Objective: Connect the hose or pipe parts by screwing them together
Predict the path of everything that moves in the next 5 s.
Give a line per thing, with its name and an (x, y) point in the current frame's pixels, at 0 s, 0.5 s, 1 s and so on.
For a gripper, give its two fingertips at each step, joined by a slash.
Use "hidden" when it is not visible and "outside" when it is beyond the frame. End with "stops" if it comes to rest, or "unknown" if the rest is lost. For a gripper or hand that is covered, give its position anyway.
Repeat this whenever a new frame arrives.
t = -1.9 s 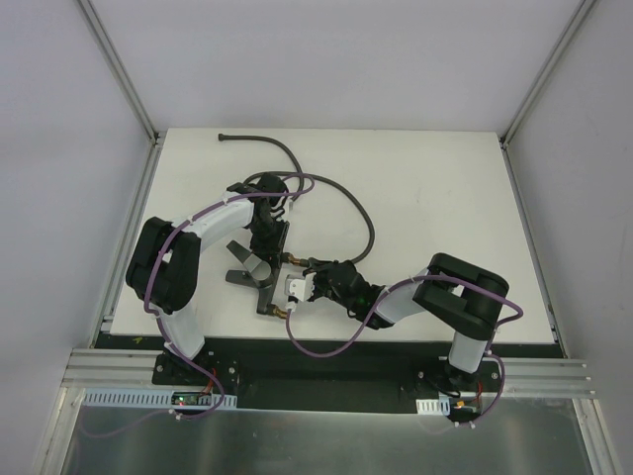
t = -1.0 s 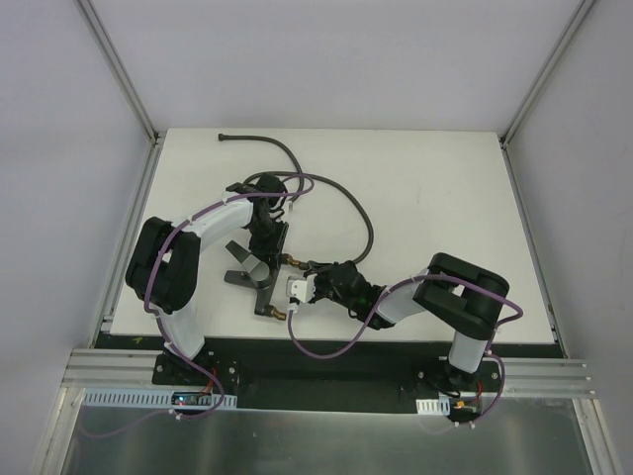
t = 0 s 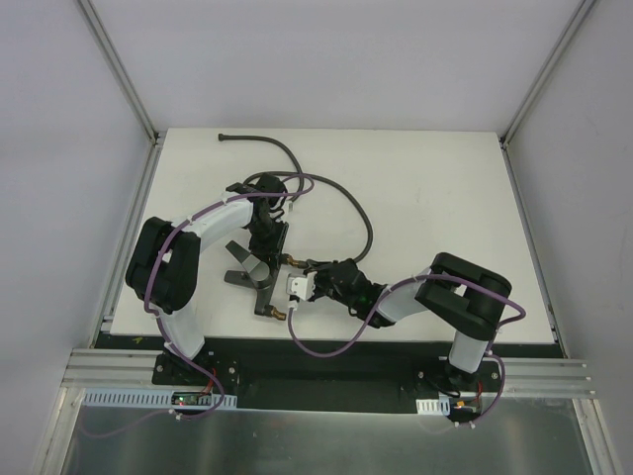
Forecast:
grey faucet with brass fittings: (260, 270) (259, 270) (259, 272) (259, 272) (259, 272) (259, 271) (260, 269) (262, 265) (261, 263) (264, 258) (272, 260)
robot's left gripper: (272, 266)/(278, 267) (271, 266)/(278, 268) (272, 268)/(278, 270) (272, 268)/(279, 269) (273, 267)/(279, 268) (272, 265)/(278, 267) (273, 262)/(279, 264) (273, 257)/(280, 259) (270, 254)/(277, 255) (273, 248)/(279, 248) (284, 249)/(290, 250)
robot's right gripper: (306, 266)/(306, 262) (304, 266)/(305, 263) (304, 270)/(304, 266) (304, 270)/(304, 266) (303, 269)/(304, 266) (302, 269)/(304, 265) (302, 266)/(304, 263) (302, 260)/(304, 258) (298, 251)/(299, 250) (301, 243)/(302, 243) (307, 245)/(317, 244)

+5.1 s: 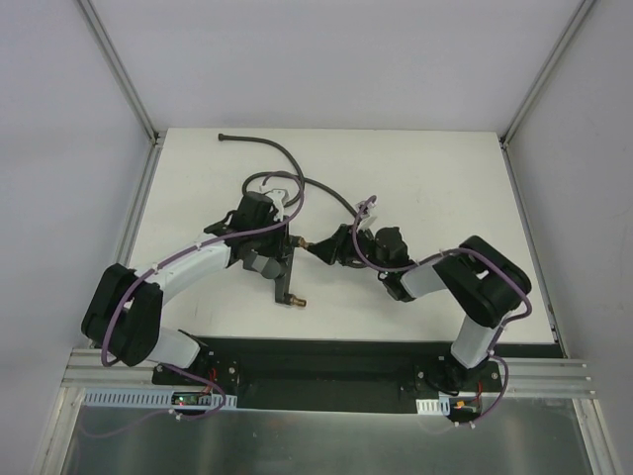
grey faucet with brass fittings: (274, 260) (272, 266) (271, 270) (270, 272) (269, 273) (267, 269) (265, 264) (269, 263) (271, 265) stops
robot's left gripper: (284, 249)/(291, 250) (284, 258)/(290, 259) (285, 264)/(291, 265) (285, 268)/(291, 268) (283, 268)/(290, 269) (276, 266)/(282, 267) (275, 256)/(281, 257) (281, 252)/(287, 253) (282, 257)/(288, 258) (284, 260)/(290, 261) (283, 263)/(289, 264)
robot's right gripper: (309, 246)/(322, 243) (315, 261)/(328, 235) (314, 282)/(313, 259) (314, 273)/(313, 260) (307, 269)/(307, 264) (299, 268)/(301, 263) (296, 256)/(299, 253) (306, 252)/(319, 240) (307, 278)/(313, 246) (312, 274)/(309, 256) (308, 263)/(308, 258)

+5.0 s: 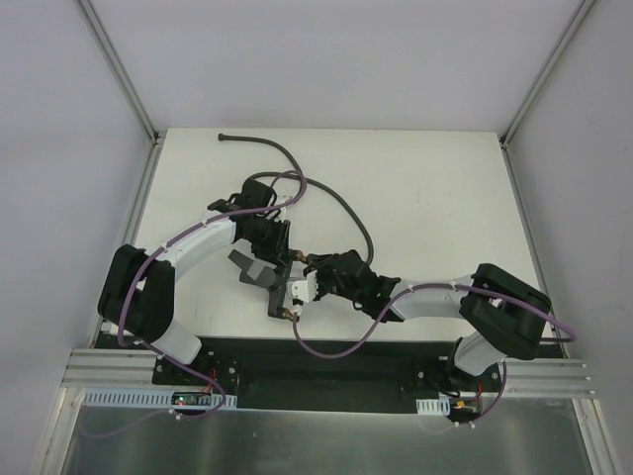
robot's right gripper: (308, 262)/(308, 257) (302, 269)/(304, 264) (302, 261)/(305, 259) (301, 248)/(311, 250) (311, 254)/(326, 230) (318, 278)/(316, 256) (312, 262)/(311, 255) (309, 263)/(309, 258) (304, 256)/(307, 253) (303, 245)/(314, 238) (312, 277)/(313, 251)

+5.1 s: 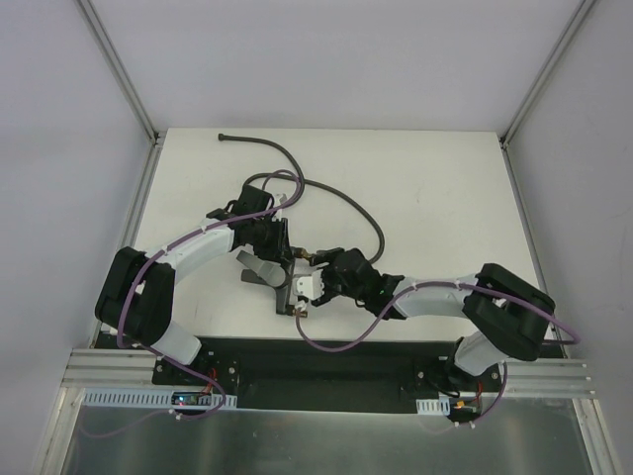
robot's right gripper: (318, 276)/(317, 253) (316, 259)/(315, 254) (312, 268)/(314, 262) (311, 255)/(314, 253) (307, 250)/(310, 248) (308, 248)/(311, 246) (310, 257)/(321, 229) (320, 269)/(314, 249) (309, 256)/(308, 253) (305, 259)/(306, 253) (297, 256)/(299, 252)

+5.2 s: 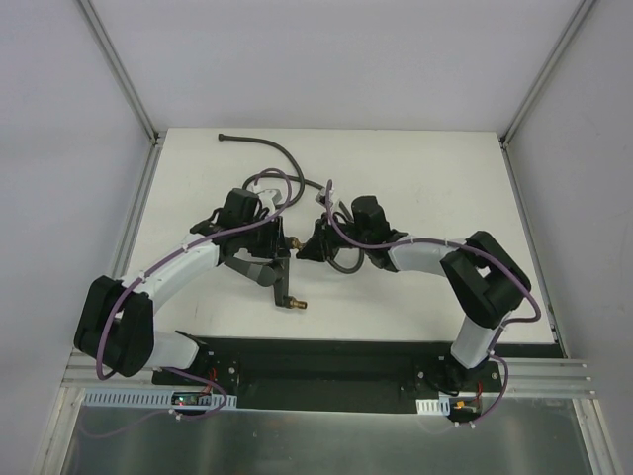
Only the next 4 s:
robot's left gripper: (281, 252)/(288, 253) (279, 257)/(287, 258) (282, 263)/(289, 263) (281, 266)/(289, 266) (280, 262)/(287, 263) (276, 264)/(284, 264) (275, 254)/(283, 255) (277, 257)/(285, 257) (279, 260)/(287, 261)
robot's right gripper: (296, 255)/(299, 251) (306, 269)/(316, 234) (314, 271)/(309, 252) (308, 257)/(307, 253) (305, 260)/(305, 254) (299, 263)/(300, 258) (295, 261)/(302, 252) (303, 273)/(313, 237) (309, 266)/(304, 247)

